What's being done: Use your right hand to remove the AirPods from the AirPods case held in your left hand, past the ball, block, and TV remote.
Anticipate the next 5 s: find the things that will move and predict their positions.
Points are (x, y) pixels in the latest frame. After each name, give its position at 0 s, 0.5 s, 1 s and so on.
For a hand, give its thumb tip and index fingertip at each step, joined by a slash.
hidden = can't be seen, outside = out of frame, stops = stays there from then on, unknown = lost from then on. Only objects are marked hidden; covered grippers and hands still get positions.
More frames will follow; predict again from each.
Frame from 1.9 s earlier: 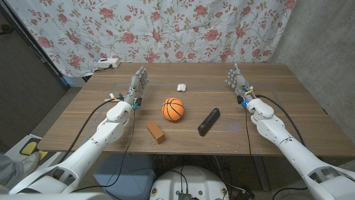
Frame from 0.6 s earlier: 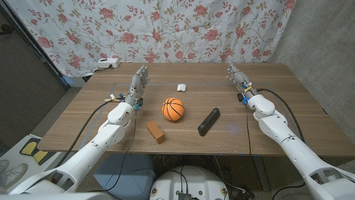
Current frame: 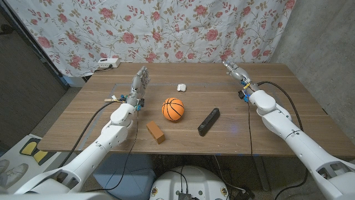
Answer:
right robot hand: (224, 62)/(227, 65) (219, 64)/(225, 62) (214, 67)/(222, 63) (211, 69)/(218, 62) (208, 71)/(215, 62) (206, 73)/(212, 62) (203, 75)/(210, 64) (201, 76)/(208, 65) (200, 77)/(205, 66) (198, 78)/(203, 66) (196, 80)/(201, 67)

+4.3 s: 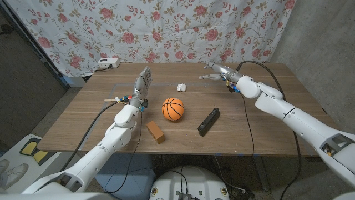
right robot hand: (199, 78)/(204, 66) (197, 79)/(202, 67) (195, 81)/(199, 67) (193, 81)/(196, 68) (190, 82)/(194, 69) (187, 83)/(191, 71) (184, 85)/(189, 72) (182, 85)/(187, 73) (181, 86)/(186, 74) stops

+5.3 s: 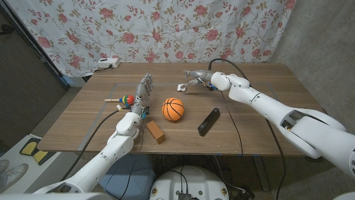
right robot hand: (180, 87)/(185, 77) (181, 88)/(186, 78) (182, 89)/(186, 79) (182, 89)/(185, 80) (183, 90)/(185, 81) (183, 90)/(185, 82) stops

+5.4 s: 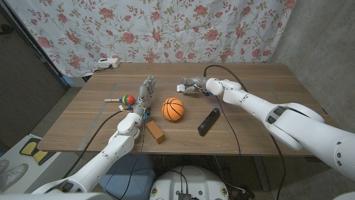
white AirPods case: (181, 88) (180, 89) (180, 89) (181, 87) (182, 82) (184, 74) (186, 67) (189, 61) (192, 56) (195, 54) (196, 52)
left robot hand: (150, 76)/(153, 77) (150, 77)/(153, 77) (150, 77)/(153, 77) (150, 77)/(153, 77) (150, 76)/(154, 76) (151, 74)/(154, 74) (152, 70)/(155, 71) (152, 67)/(155, 68) (151, 66)/(155, 65) (150, 64)/(153, 63) (152, 63)/(152, 61)
right robot hand: (183, 92)/(183, 85) (182, 92)/(181, 86) (181, 92)/(181, 85) (182, 91)/(183, 84) (183, 86)/(185, 79) (185, 78)/(187, 72) (186, 70)/(189, 65) (188, 64)/(192, 58) (190, 59)/(195, 54) (193, 56)/(198, 53) (195, 55)/(200, 51)

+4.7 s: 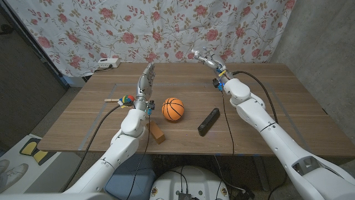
white AirPods case: (196, 53) (196, 52) (196, 52) (196, 53) (195, 54) (194, 55) (192, 56) (190, 55) (188, 55) stops
left robot hand: (150, 64)/(153, 62) (153, 62)/(151, 60) (158, 62)/(146, 58) (160, 62)/(144, 56) (163, 62)/(143, 54) (165, 61)/(143, 52) (166, 62)/(143, 51) (168, 60)/(144, 52) (170, 61)/(147, 53) (173, 62)/(149, 54) (177, 63)/(152, 54)
right robot hand: (195, 56)/(200, 52) (195, 54)/(200, 51) (196, 54)/(200, 51) (196, 55)/(200, 52) (194, 57)/(199, 54) (193, 58)/(198, 54) (191, 58)/(196, 54) (189, 58)/(194, 54) (187, 57)/(192, 54) stops

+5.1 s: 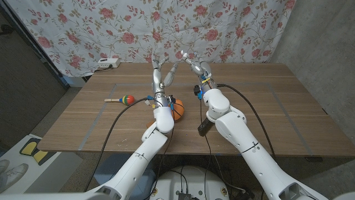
left robot hand: (177, 63)/(153, 54) (180, 64)/(156, 54) (181, 65)/(159, 53) (183, 66)/(161, 54) (184, 66)/(163, 56) (185, 67)/(164, 57) stops
right robot hand: (184, 57)/(189, 54) (183, 57)/(188, 54) (183, 58)/(187, 55) (182, 58)/(187, 55) (181, 58)/(186, 55) (180, 59)/(185, 56) (180, 59)/(184, 56) (179, 59)/(184, 57) (179, 61)/(184, 58) stops

